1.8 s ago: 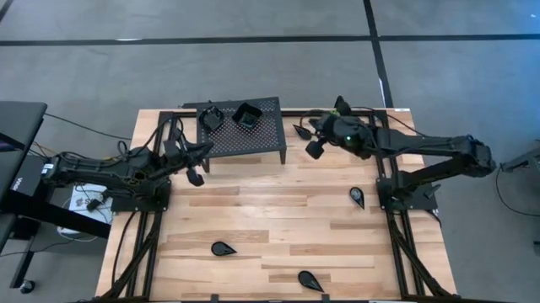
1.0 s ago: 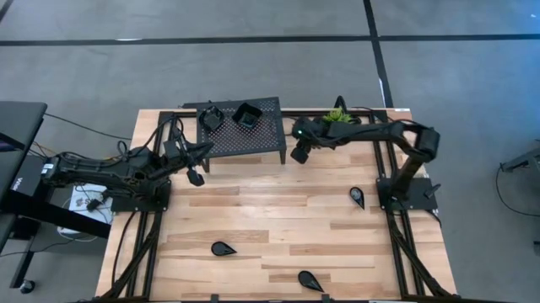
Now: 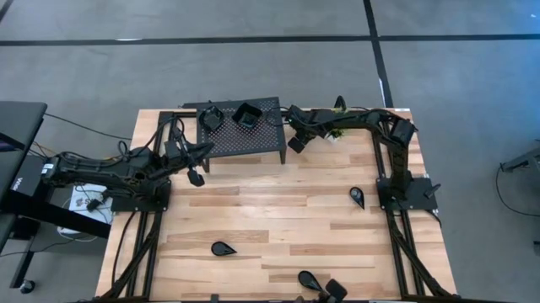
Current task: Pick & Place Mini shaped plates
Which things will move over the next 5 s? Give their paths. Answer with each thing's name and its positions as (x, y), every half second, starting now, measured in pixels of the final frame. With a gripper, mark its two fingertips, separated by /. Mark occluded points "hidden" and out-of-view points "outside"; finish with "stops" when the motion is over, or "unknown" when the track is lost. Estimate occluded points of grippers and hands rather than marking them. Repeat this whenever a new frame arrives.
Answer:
robot's right gripper: (302, 135)/(306, 131) (299, 138)/(303, 134) (300, 137)/(304, 132) (298, 145)/(302, 141) (300, 141)/(304, 137) (297, 142)/(300, 139) (299, 138)/(299, 138) (301, 136)/(301, 136) (299, 127)/(299, 127) (286, 134)/(286, 134) (274, 124)/(274, 124)

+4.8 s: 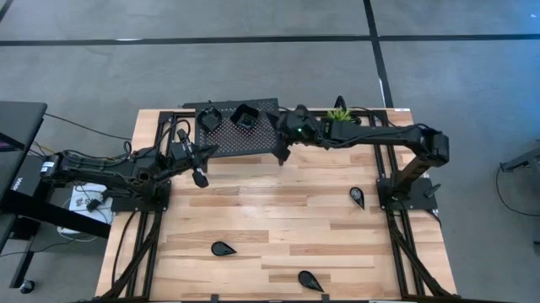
robot's right gripper: (275, 129)/(275, 129) (273, 127)/(273, 127) (270, 125)/(271, 125) (269, 127)/(269, 126) (266, 127)/(269, 123) (270, 133)/(272, 127) (327, 143)/(330, 139) (350, 152)/(354, 149) (357, 140)/(360, 136) (355, 144)/(359, 137) (362, 141)/(366, 133)

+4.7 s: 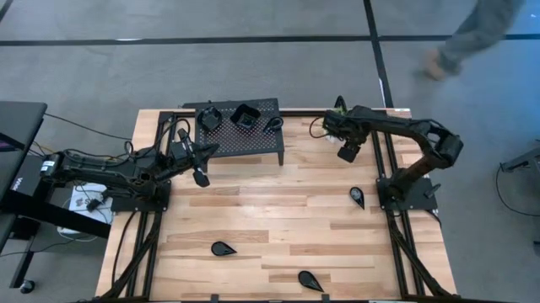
robot's right gripper: (356, 144)/(360, 137) (368, 136)/(374, 129) (353, 123)/(362, 122) (349, 124)/(358, 126) (346, 123)/(353, 126) (349, 107)/(355, 111) (345, 114)/(353, 120) (345, 118)/(352, 123) (345, 119)/(351, 123) (346, 122)/(347, 123) (344, 126)/(346, 127)

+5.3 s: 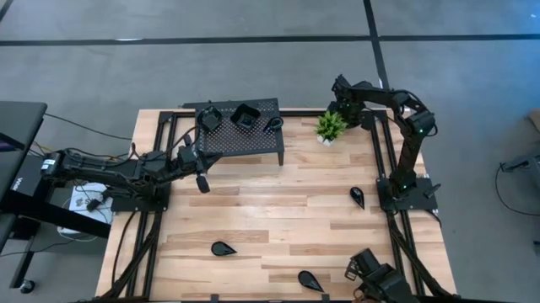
black teardrop mini plate: (350, 122) (347, 114) (341, 103) (325, 88) (303, 106) (281, 123) (276, 126) stops
robot's right gripper: (346, 124)/(346, 124) (345, 115)/(346, 115) (345, 104)/(345, 104) (313, 88)/(313, 88) (274, 115)/(274, 115) (278, 131)/(278, 131) (275, 124)/(275, 124) (272, 126)/(272, 126) stops

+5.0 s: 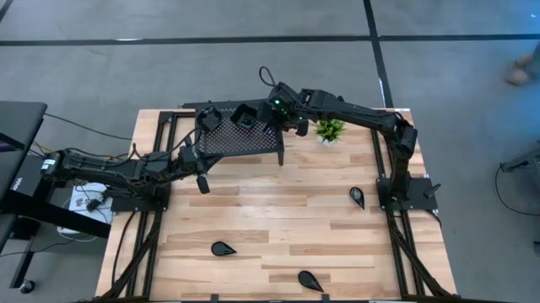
robot's left gripper: (223, 155)/(223, 156) (223, 155)/(223, 156) (223, 156)/(223, 156) (225, 160)/(225, 161) (227, 186)/(226, 187) (253, 204)/(251, 211) (246, 233)/(244, 240) (226, 250)/(225, 257) (227, 251)/(227, 257) (226, 251)/(226, 256) (230, 250)/(230, 250)
robot's right gripper: (270, 125)/(270, 125) (270, 125)/(272, 126) (254, 124)/(257, 124) (278, 136)/(280, 132) (301, 177)/(301, 172) (298, 203)/(297, 199) (291, 215)/(291, 212) (286, 216)/(286, 212) (284, 207)/(284, 204) stops

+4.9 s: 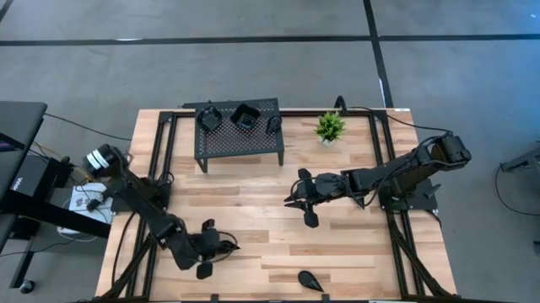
black teardrop mini plate: (227, 247) (235, 225) (243, 203) (245, 194) (238, 205) (236, 212) stops
robot's left gripper: (228, 253)/(228, 253) (239, 204)/(239, 204) (251, 183)/(251, 183) (238, 202)/(238, 202) (231, 209)/(231, 209) (229, 216)/(229, 216) stops
robot's right gripper: (284, 205)/(284, 201) (284, 205)/(284, 201) (282, 207)/(282, 204) (266, 195)/(265, 191) (254, 207)/(250, 199) (254, 210)/(250, 204) (248, 216)/(243, 211) stops

